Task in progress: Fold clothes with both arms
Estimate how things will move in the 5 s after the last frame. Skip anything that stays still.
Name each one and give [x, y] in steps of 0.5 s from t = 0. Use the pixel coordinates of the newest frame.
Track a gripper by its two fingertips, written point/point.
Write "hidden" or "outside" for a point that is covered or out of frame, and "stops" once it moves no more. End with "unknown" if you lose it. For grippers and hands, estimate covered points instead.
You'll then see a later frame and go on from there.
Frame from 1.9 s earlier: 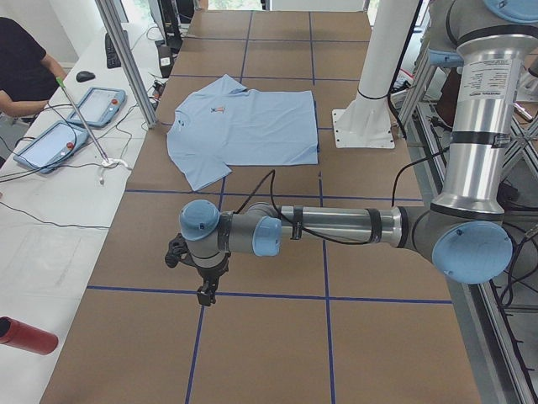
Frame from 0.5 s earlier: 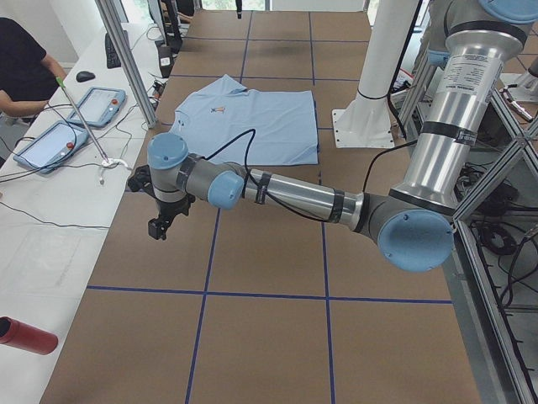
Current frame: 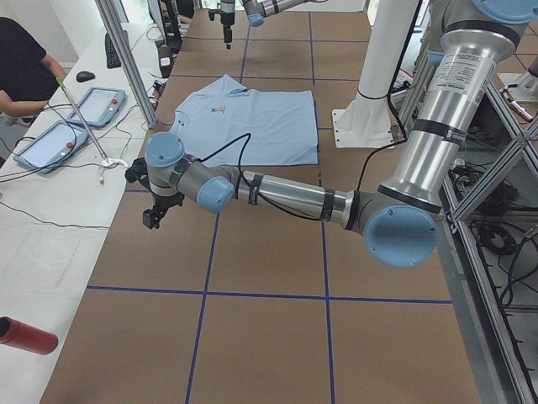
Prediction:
robot's left gripper: [157, 225]/[179, 206] [153, 220]/[175, 201] [152, 217]/[174, 198] [152, 216]/[174, 198] [151, 215]/[173, 196] [149, 211]/[171, 193] [148, 211]/[171, 193] [147, 210]/[170, 192] [145, 207]/[168, 189] [147, 198]/[166, 179] [171, 179]/[181, 160]
robot's right gripper: [229, 50]/[227, 44] [229, 68]/[227, 61] [230, 77]/[228, 70] [228, 80]/[226, 72] [228, 80]/[227, 76] [226, 78]/[226, 78] [222, 82]/[222, 82] [213, 101]/[213, 101] [204, 106]/[204, 104] [206, 107]/[205, 97] [213, 85]/[216, 74]

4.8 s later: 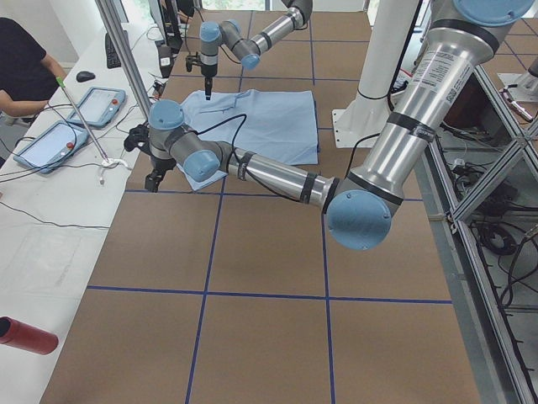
robot's left gripper: [157, 188]/[171, 169] [183, 174]/[189, 156] [192, 186]/[196, 168] [196, 191]/[200, 175] [196, 192]/[200, 178] [195, 186]/[197, 179] [194, 174]/[194, 173] [197, 141]/[197, 140] [201, 131]/[201, 131] [201, 133]/[202, 121] [214, 138]/[217, 123]
robot's right gripper: [209, 99]/[210, 87] [219, 72]/[223, 62] [226, 63]/[230, 54] [227, 64]/[231, 55] [227, 64]/[231, 55] [228, 64]/[231, 55] [228, 65]/[232, 55] [229, 65]/[232, 56] [229, 65]/[233, 56] [230, 66]/[233, 57] [244, 74]/[247, 65]

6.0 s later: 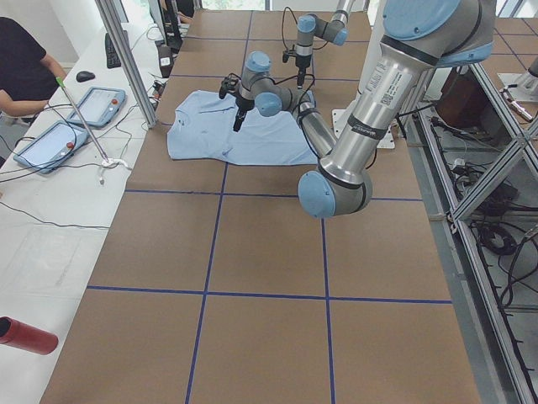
robot's left gripper: [236, 131]/[242, 116] [236, 131]/[242, 115] [236, 131]/[242, 115] [236, 131]/[242, 116] [238, 133]/[243, 117] [265, 144]/[265, 126] [298, 156]/[295, 140] [310, 162]/[306, 148] [311, 165]/[307, 153] stops
robot's right gripper: [299, 92]/[302, 85] [306, 95]/[308, 87] [308, 97]/[309, 89] [310, 96]/[310, 94] [310, 95]/[310, 95] [308, 93]/[309, 93] [306, 89]/[307, 89] [305, 88]/[305, 87] stops

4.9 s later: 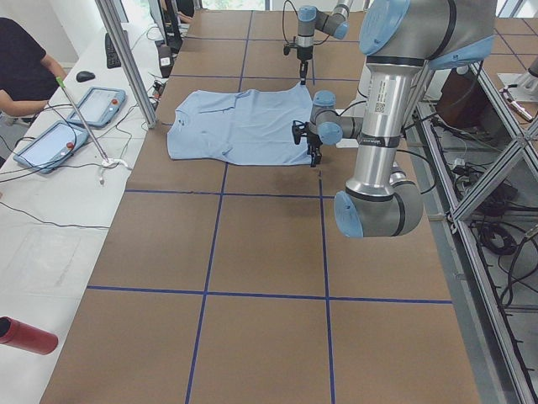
light blue T-shirt: [244, 127] [244, 127] [248, 126] [256, 124] [263, 122] [264, 123] [261, 126] [252, 128] [244, 129] [242, 128] [239, 127]
robot's left gripper: [312, 167]/[309, 155] [312, 166]/[310, 158] [312, 161]/[312, 160] [315, 154]/[315, 153] [330, 143]/[330, 142] [346, 128]/[346, 127] [327, 125]/[327, 125] [279, 128]/[279, 127] [244, 136]/[245, 136] [222, 153]/[222, 153] [218, 161]/[218, 161]
robot's right gripper: [303, 86]/[303, 85] [303, 85]/[303, 85] [301, 83]/[301, 83] [301, 80]/[301, 80] [310, 68]/[310, 68] [324, 62]/[324, 62] [303, 63]/[303, 63] [264, 65]/[264, 65] [234, 69]/[234, 69] [215, 77]/[216, 77] [210, 80]/[210, 80]

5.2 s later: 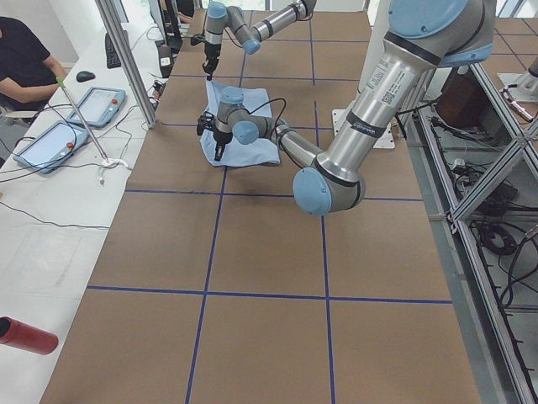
light blue T-shirt: [239, 127] [239, 128] [239, 128] [239, 129] [239, 130] [239, 130] [239, 130] [239, 130] [239, 130] [245, 125] [256, 118]
robot's left gripper: [217, 160]/[217, 160] [214, 161]/[214, 161] [212, 162]/[212, 162] [212, 161]/[213, 161] [212, 165]/[214, 153] [212, 163]/[215, 148] [212, 160]/[215, 145] stops
robot's right gripper: [210, 81]/[210, 81] [211, 83]/[211, 83] [211, 84]/[212, 84] [212, 84]/[212, 84] [212, 88]/[214, 86] [217, 87]/[223, 81] [244, 88]/[248, 82] [260, 93]/[264, 86] [262, 97]/[266, 89] [264, 95]/[264, 94] [271, 90]/[271, 90]

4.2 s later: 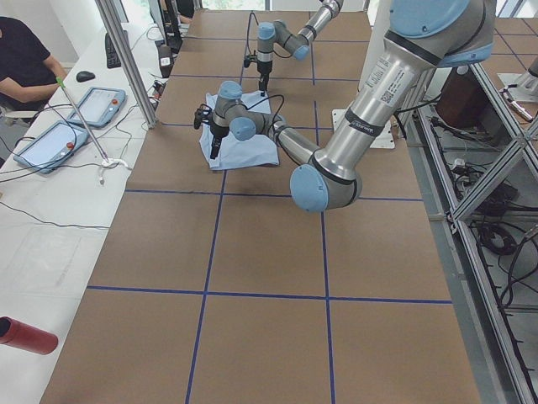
light blue T-shirt: [239, 130] [249, 122] [260, 115] [273, 110] [287, 107] [288, 107] [288, 107] [288, 107] [287, 107] [285, 107] [282, 108]
robot's left gripper: [213, 159]/[215, 143] [213, 158]/[216, 142] [213, 158]/[216, 142] [217, 159]/[220, 144] [221, 152]/[223, 136] [252, 145]/[250, 129] [289, 145]/[282, 131] [295, 147]/[287, 134] [296, 148]/[289, 137] [292, 143]/[292, 142] [278, 140]/[277, 140]
robot's right gripper: [263, 97]/[265, 91] [265, 94]/[265, 94] [286, 84]/[286, 84] [326, 79]/[326, 78] [334, 80]/[333, 76] [308, 73]/[309, 67] [287, 65]/[290, 60] [282, 66]/[286, 61] stops

